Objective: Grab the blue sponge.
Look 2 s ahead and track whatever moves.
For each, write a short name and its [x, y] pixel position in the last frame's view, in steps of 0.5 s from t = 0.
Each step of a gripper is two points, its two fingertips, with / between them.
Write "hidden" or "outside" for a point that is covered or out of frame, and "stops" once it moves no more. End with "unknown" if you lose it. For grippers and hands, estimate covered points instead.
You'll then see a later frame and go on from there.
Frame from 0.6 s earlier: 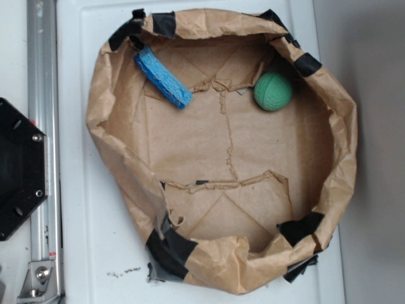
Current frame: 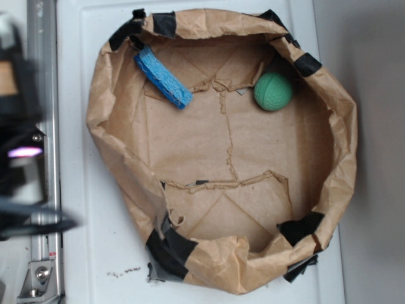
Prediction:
black robot gripper: outside [162, 101]/[201, 71] [159, 97]/[194, 69] [155, 94]/[187, 67] [151, 91]/[180, 66]

